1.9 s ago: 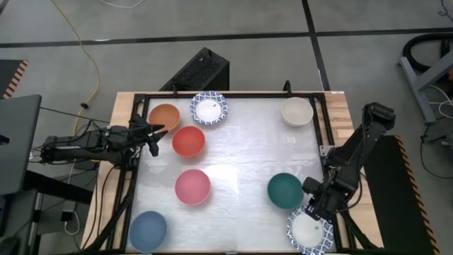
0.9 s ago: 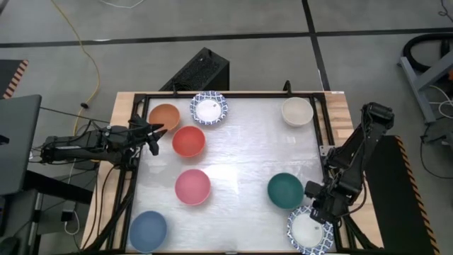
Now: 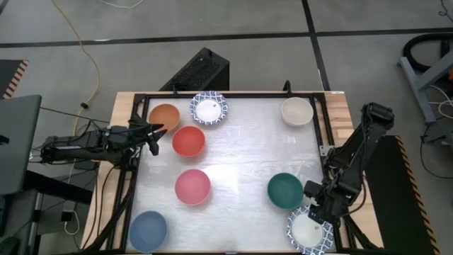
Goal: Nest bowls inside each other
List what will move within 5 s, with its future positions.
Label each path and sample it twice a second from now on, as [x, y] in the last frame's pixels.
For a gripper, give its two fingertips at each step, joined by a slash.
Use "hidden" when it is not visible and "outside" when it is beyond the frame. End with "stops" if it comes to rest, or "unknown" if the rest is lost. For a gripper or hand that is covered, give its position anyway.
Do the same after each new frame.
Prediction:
blue and white patterned bowl: [310, 230] [310, 230] [310, 230] [314, 230] [308, 233] [301, 234] [290, 235] [261, 221] [246, 192] [231, 162] [224, 135]
robot's right gripper: [312, 211]/[316, 199] [311, 214]/[316, 203] [313, 214]/[317, 206] [315, 214]/[315, 213] [314, 217]/[314, 217] [308, 221]/[308, 221] [297, 222]/[297, 222] [269, 206]/[269, 206] [250, 177]/[250, 177] [235, 147]/[236, 147] [237, 128]/[237, 128]

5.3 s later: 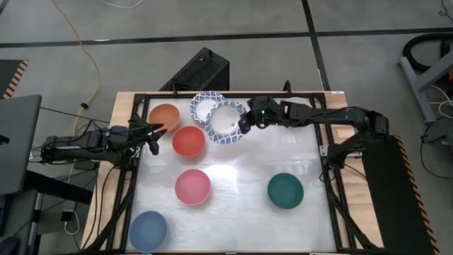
blue and white patterned bowl: [226, 122] [220, 118] [213, 114] [205, 106] [209, 102] [210, 103] [208, 106] [208, 109] [209, 113] stops
robot's right gripper: [241, 115]/[241, 115] [243, 99]/[244, 99] [228, 104]/[228, 104] [215, 97]/[215, 97] [219, 95]/[219, 95] [220, 94]/[220, 94] [219, 96]/[219, 96] [219, 102]/[219, 102] [219, 104]/[219, 104] stops

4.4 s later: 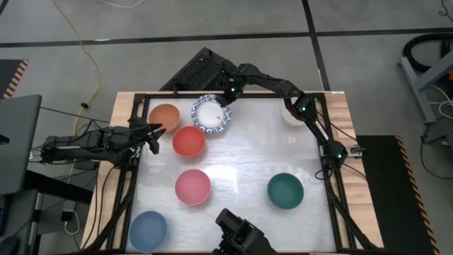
robot's left gripper: [163, 125]/[166, 129] [163, 125]/[166, 129] [163, 125]/[166, 129] [163, 125]/[166, 129] [163, 125]/[166, 129] [163, 125]/[166, 129] [163, 125]/[166, 129] [162, 123]/[166, 127] [160, 121]/[164, 125] [164, 115]/[168, 119] [174, 116]/[177, 120]
robot's right gripper: [221, 107]/[221, 107] [221, 107]/[221, 107] [221, 106]/[221, 106] [220, 107]/[221, 106] [217, 110]/[219, 108] [217, 109]/[220, 105] [216, 107]/[219, 102] [218, 105]/[220, 100] [219, 96]/[222, 90] [241, 101]/[243, 95] [248, 113]/[249, 105]

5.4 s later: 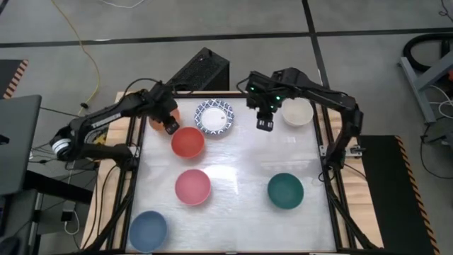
orange bowl: [164, 118] [164, 118] [164, 116] [163, 115] [161, 114] [168, 113] [181, 113] [193, 113] [203, 126] [207, 135] [210, 142]
robot's left gripper: [173, 118]/[176, 122] [169, 125]/[172, 128] [169, 126]/[172, 130] [169, 126]/[170, 128] [170, 125]/[170, 126] [170, 124]/[170, 124] [179, 115]/[179, 115] [191, 127]/[191, 127] [194, 141]/[194, 141] [199, 150]/[199, 150] [200, 156]/[200, 156]
robot's right gripper: [259, 120]/[260, 112] [266, 126]/[267, 118] [266, 126]/[267, 119] [264, 125]/[266, 118] [264, 125]/[266, 118] [262, 124]/[264, 117] [261, 124]/[263, 117] [247, 127]/[246, 119] [234, 130]/[232, 123] [227, 141]/[223, 136] [229, 150]/[225, 147]

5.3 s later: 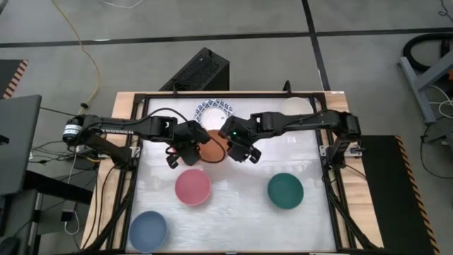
orange bowl: [212, 147] [214, 143] [217, 136] [220, 126] [220, 115] [216, 102] [216, 98] [215, 102] [213, 104] stops
robot's left gripper: [201, 157]/[201, 157] [202, 154]/[202, 154] [206, 143]/[202, 149] [196, 132]/[193, 140] [178, 117]/[179, 125] [171, 113]/[173, 119] [170, 114]/[172, 119] [169, 113]/[172, 118] [169, 113]/[172, 118] [164, 111]/[167, 116] [163, 110]/[166, 114]
robot's right gripper: [229, 151]/[227, 149] [230, 154]/[230, 154] [230, 150]/[230, 149] [230, 139]/[230, 139] [227, 129]/[227, 129] [223, 118]/[223, 117] [222, 113]/[222, 113] [222, 117]/[221, 116] stops

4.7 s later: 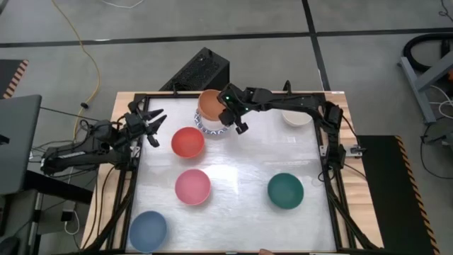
robot's left gripper: [163, 110]/[166, 114] [163, 110]/[166, 114] [164, 111]/[167, 115] [164, 112]/[167, 116] [165, 112]/[167, 117] [165, 112]/[167, 117] [165, 113]/[168, 117] [165, 113]/[168, 118] [171, 126]/[173, 131] [180, 152]/[179, 157] [170, 183]/[169, 188]
robot's right gripper: [222, 119]/[222, 119] [220, 120]/[220, 120] [222, 122]/[222, 122] [222, 124]/[221, 123] [223, 124]/[222, 122] [224, 124]/[222, 121] [224, 123]/[221, 117] [235, 116]/[233, 110] [241, 121]/[240, 115] [242, 128]/[239, 121] [244, 135]/[240, 128]

